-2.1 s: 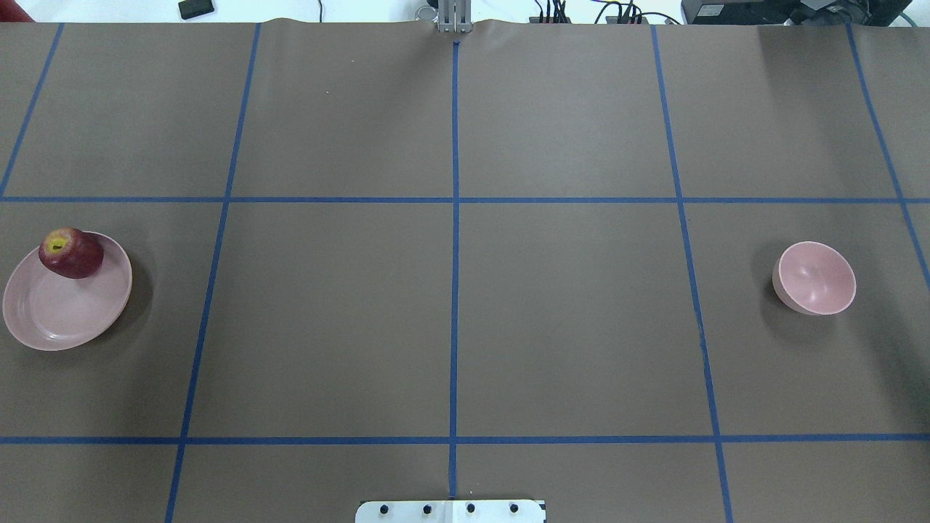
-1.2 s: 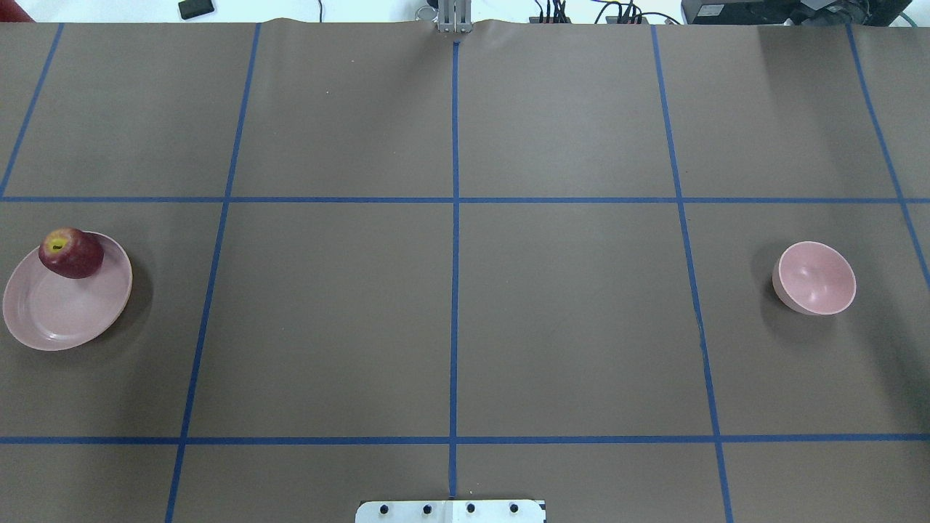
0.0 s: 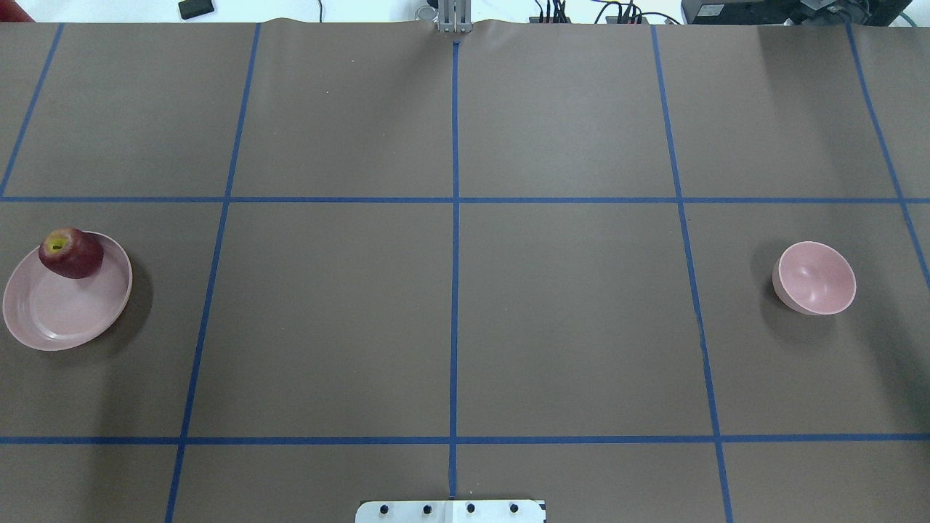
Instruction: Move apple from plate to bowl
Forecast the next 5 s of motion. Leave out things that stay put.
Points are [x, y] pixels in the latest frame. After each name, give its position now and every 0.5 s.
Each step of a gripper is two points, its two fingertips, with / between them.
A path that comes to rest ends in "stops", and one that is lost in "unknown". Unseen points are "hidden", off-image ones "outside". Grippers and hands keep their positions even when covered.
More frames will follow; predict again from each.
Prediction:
small pink bowl: [814, 278] [814, 278] [814, 278] [814, 278] [814, 278] [809, 276] [785, 259] [720, 237] [604, 230] [487, 222] [449, 226]
robot's right gripper: outside outside [871, 246]/[917, 235] [839, 266]/[887, 259] [826, 280]/[870, 273] [830, 276]/[838, 275] [825, 268]/[827, 267] [741, 231]/[743, 231] [569, 218]/[571, 219] [479, 228]/[481, 228] [486, 243]/[488, 244]

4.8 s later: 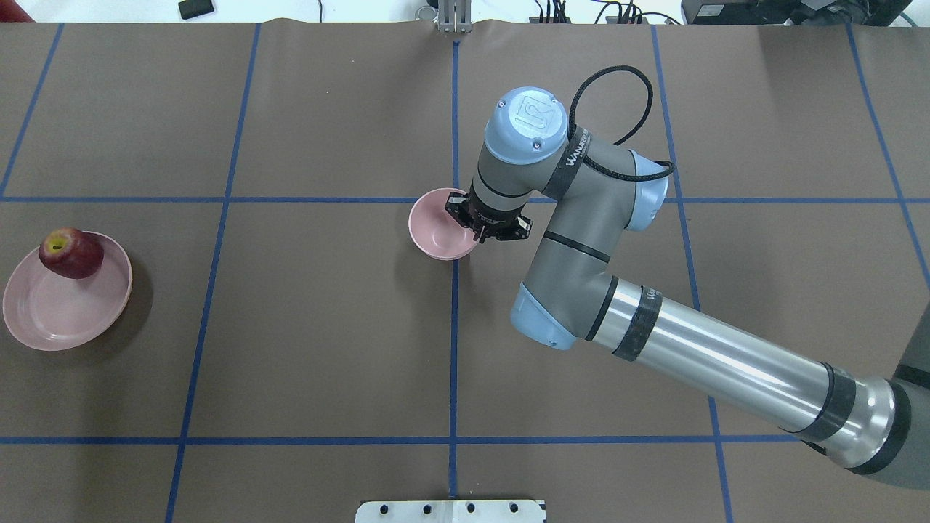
red apple: [71, 253] [71, 253] [71, 253] [71, 253] [71, 253] [69, 254] [71, 253] [77, 253] [156, 222] [327, 221] [460, 206]
small pink bowl: [446, 224] [456, 231] [462, 235] stops
robot's left gripper: outside outside outside [10, 215]/[59, 219] [29, 238]/[79, 244] [35, 250]/[85, 256] [46, 257]/[95, 263] [61, 259]/[101, 264] [114, 224]/[158, 218] [311, 227]/[360, 214] [438, 213]/[485, 201]
robot's right gripper: [480, 238]/[482, 239] [491, 247]/[495, 248] [492, 224]/[539, 242] [636, 218]/[691, 232] [720, 253]/[775, 255] [751, 251]/[806, 252] [754, 249]/[810, 250] [756, 249]/[812, 250] [767, 241]/[823, 243] [822, 228]/[877, 228] [905, 228]/outside

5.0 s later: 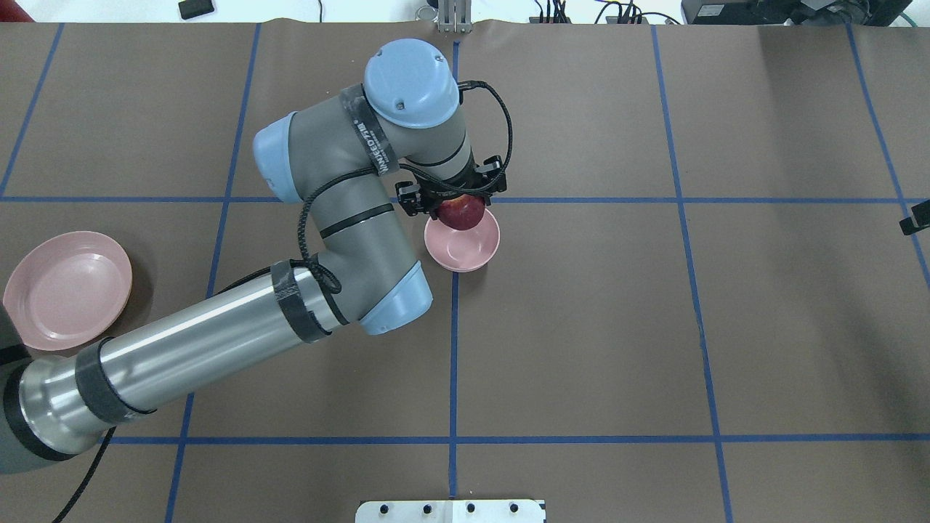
red apple: [459, 206] [470, 208] [468, 218] [465, 226] [465, 234] stops
robot's left gripper: [434, 214]/[481, 202] [450, 214]/[495, 202] [448, 225]/[494, 213] [445, 233]/[489, 220] [437, 235]/[489, 219] [398, 238]/[454, 221] [171, 230]/[234, 234] outside/[33, 212] outside outside outside
robot's right gripper: [902, 228]/outside [912, 229]/outside [911, 228]/outside [911, 228]/outside [904, 230]/outside [911, 225]/outside outside outside outside outside outside

